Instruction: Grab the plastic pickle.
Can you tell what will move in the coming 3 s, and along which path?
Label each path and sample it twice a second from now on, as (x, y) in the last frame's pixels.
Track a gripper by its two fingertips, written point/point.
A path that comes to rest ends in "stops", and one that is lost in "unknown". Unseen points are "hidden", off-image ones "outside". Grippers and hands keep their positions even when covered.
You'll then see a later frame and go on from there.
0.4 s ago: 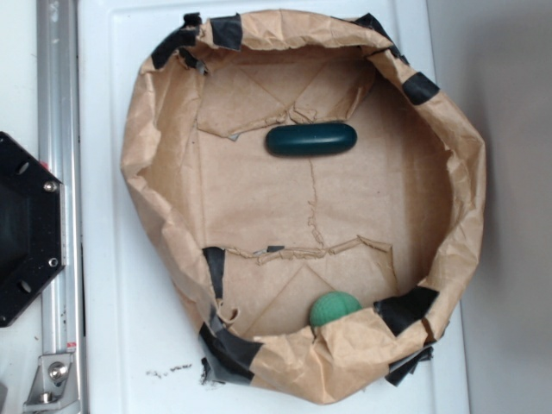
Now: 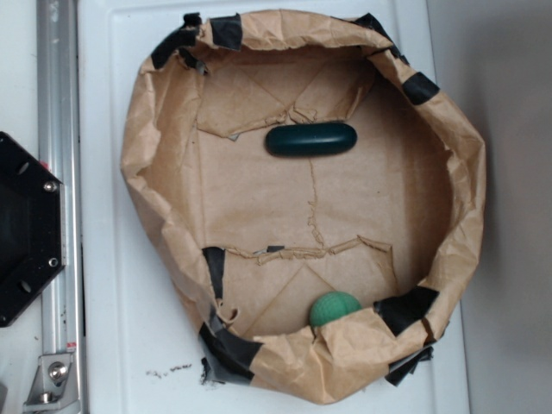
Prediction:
dark green plastic pickle: (310, 139) hidden hidden hidden (310, 139) (314, 123) hidden
robot gripper: outside outside (273, 238)/(309, 138) (283, 209)/(306, 110) (295, 175)/(312, 79) (312, 147)/(319, 106) (313, 149)/(320, 109)

